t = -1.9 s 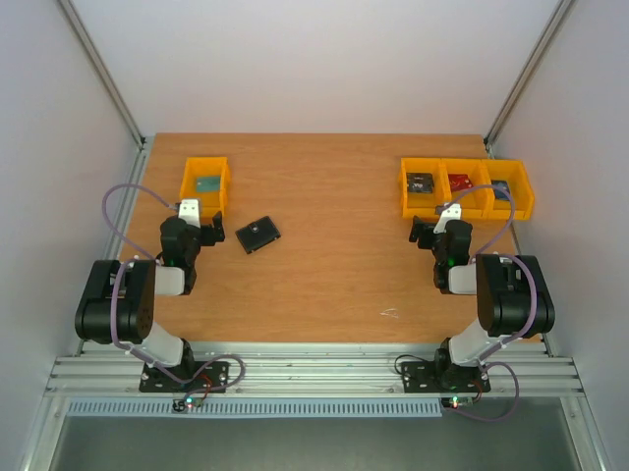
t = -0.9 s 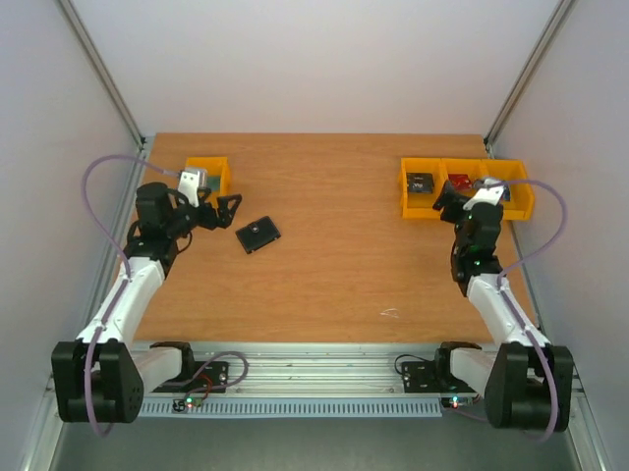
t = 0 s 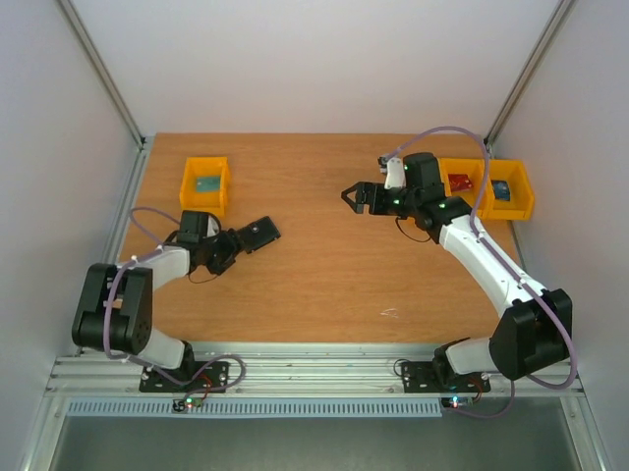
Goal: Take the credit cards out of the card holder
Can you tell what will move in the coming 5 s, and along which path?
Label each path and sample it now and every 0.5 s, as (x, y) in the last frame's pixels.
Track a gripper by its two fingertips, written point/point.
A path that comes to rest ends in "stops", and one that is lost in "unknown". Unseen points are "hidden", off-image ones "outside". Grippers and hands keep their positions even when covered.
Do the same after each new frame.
black card holder: (258, 235) (262, 231) (273, 223) (284, 251) (287, 259) (287, 261) (291, 240) (279, 230) (277, 221) (269, 208) (264, 205)
robot's left gripper: (236, 258)/(251, 243) (248, 241)/(254, 236) (263, 222)/(263, 222) (267, 246)/(267, 246) (267, 258)/(267, 258) (268, 255)/(268, 255) (262, 203)/(274, 228) (270, 206)/(275, 221) (270, 214)/(271, 221) (263, 206)/(264, 207) (259, 202)/(260, 204)
robot's right gripper: (342, 199)/(367, 186) (342, 198)/(366, 182) (343, 203)/(364, 186) (313, 248)/(322, 215) (284, 266)/(285, 228) (279, 252)/(279, 250) (297, 228)/(297, 224) (282, 220)/(282, 216) (281, 212)/(281, 208) (286, 201)/(298, 177) (264, 207)/(271, 192)

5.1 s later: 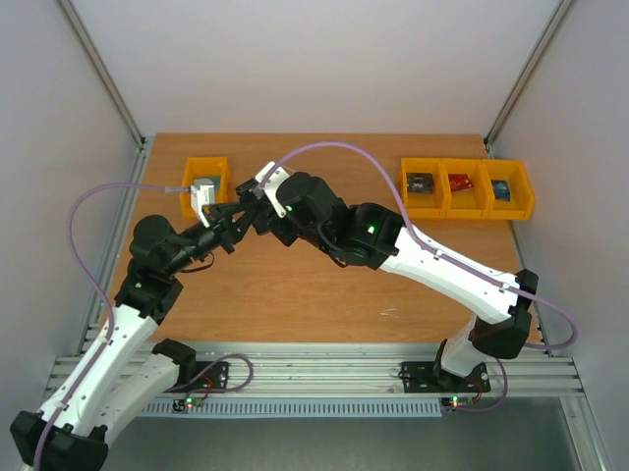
black card holder: (263, 205) (263, 206) (271, 213) (271, 219) (272, 218) (269, 219) (267, 219) (266, 204) (268, 193) (260, 193) (257, 196)
robot's left gripper: (258, 202)/(260, 203) (259, 205)/(261, 206) (264, 213)/(265, 215) (264, 217)/(265, 220) (267, 217)/(268, 220) (263, 216)/(264, 219) (264, 217)/(264, 220) (255, 199)/(268, 217) (247, 195)/(270, 216) (237, 194)/(262, 208) (233, 197)/(252, 207)
robot's right gripper: (266, 203)/(271, 192) (284, 190)/(284, 190) (312, 202)/(325, 182) (311, 242)/(318, 213) (297, 236)/(301, 209) (289, 237)/(290, 201) (281, 234)/(279, 221) (280, 220)/(280, 219) (272, 205)/(273, 204) (275, 209)/(276, 208) (287, 208)/(287, 207)

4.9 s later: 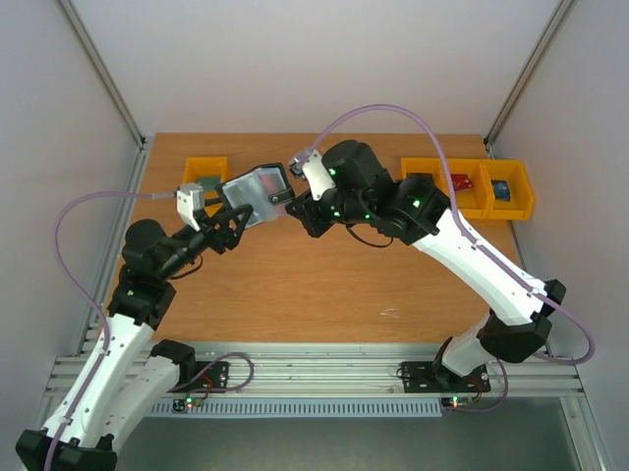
black card holder: (255, 195) (266, 199) (272, 200) (273, 202) (276, 204) (273, 204) (278, 206) (285, 205) (285, 208) (283, 209) (280, 206)
robot's left gripper: (231, 197)/(251, 207) (240, 199)/(256, 215) (246, 205)/(253, 215) (247, 208)/(253, 220) (248, 211)/(252, 218) (258, 217)/(258, 218) (259, 218)/(260, 218) (250, 210)/(256, 220) (254, 213)/(262, 235) (259, 222)/(262, 231) (258, 219)/(261, 224)
robot's right gripper: (285, 208)/(285, 207) (298, 211)/(298, 210) (306, 212)/(306, 211) (310, 213)/(311, 212) (311, 216)/(311, 215) (300, 214)/(301, 209) (283, 215)/(286, 205) (297, 214)/(298, 213) (294, 217)/(295, 215) (292, 217)/(293, 215) (288, 218)/(288, 217)

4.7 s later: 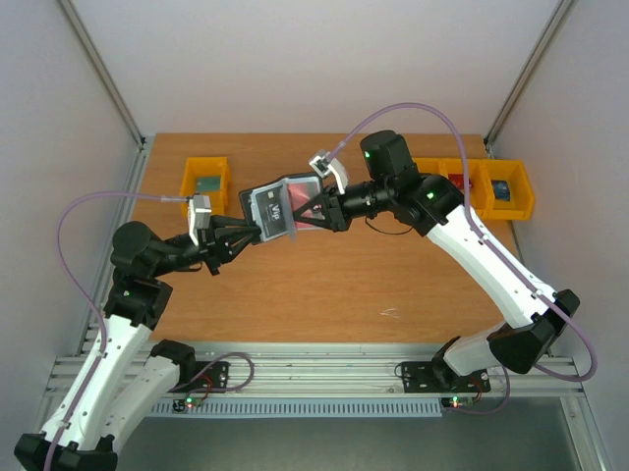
black card holder: (282, 207) (278, 206) (273, 203) (268, 195) (264, 198) (263, 202) stops
robot's right gripper: (292, 217)/(293, 215) (284, 220)/(284, 219) (293, 222)/(295, 202) (322, 208)/(326, 189) (282, 219)/(283, 203) (272, 220)/(271, 211) (272, 218)/(272, 218) (280, 212)/(280, 212) (274, 218)/(274, 217) (286, 213)/(286, 205) (286, 214)/(287, 206)

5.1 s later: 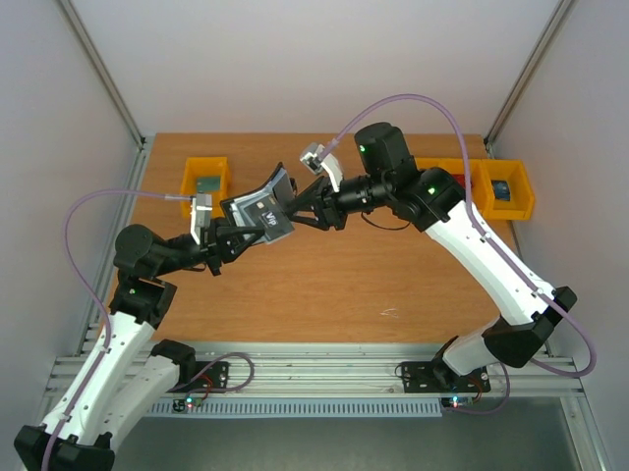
robot's right gripper: (286, 218)/(287, 205) (293, 226)/(294, 212) (293, 222)/(294, 213) (289, 220)/(289, 211) (291, 227)/(290, 214) (289, 220)/(289, 213) (290, 224)/(290, 213) (291, 230)/(290, 213) (295, 228)/(294, 213) (287, 225)/(287, 214) (286, 223)/(286, 214)

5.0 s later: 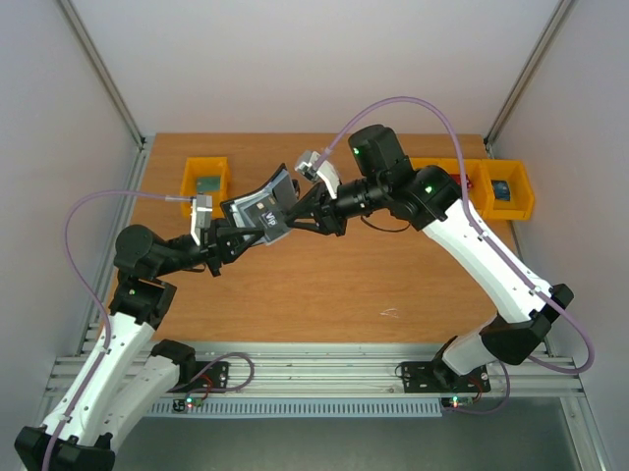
black card holder: (261, 205) (263, 205) (263, 205) (263, 205) (261, 205) (257, 207) (264, 208) (277, 209) (278, 208) (282, 215) (294, 233)
black VIP card: (266, 218) (266, 218) (265, 219) (266, 220) (266, 219) (265, 219) (266, 221) (279, 220) (295, 213) (332, 197) (359, 202)
robot's left gripper: (264, 228)/(264, 229) (263, 228)/(264, 229) (264, 228)/(264, 229) (264, 228)/(264, 229) (264, 228)/(264, 230) (264, 228)/(264, 229) (265, 229)/(265, 231) (265, 229)/(266, 232) (266, 229)/(266, 230) (267, 229)/(267, 229) (284, 246)/(284, 246)
robot's right gripper: (286, 223)/(286, 214) (278, 224)/(278, 223) (278, 227)/(278, 227) (289, 215)/(289, 209) (282, 216)/(281, 208) (277, 215)/(277, 209) (276, 221)/(276, 221) (289, 220)/(289, 220) (300, 215)/(300, 215) (336, 191)/(336, 191) (365, 200)/(365, 200)

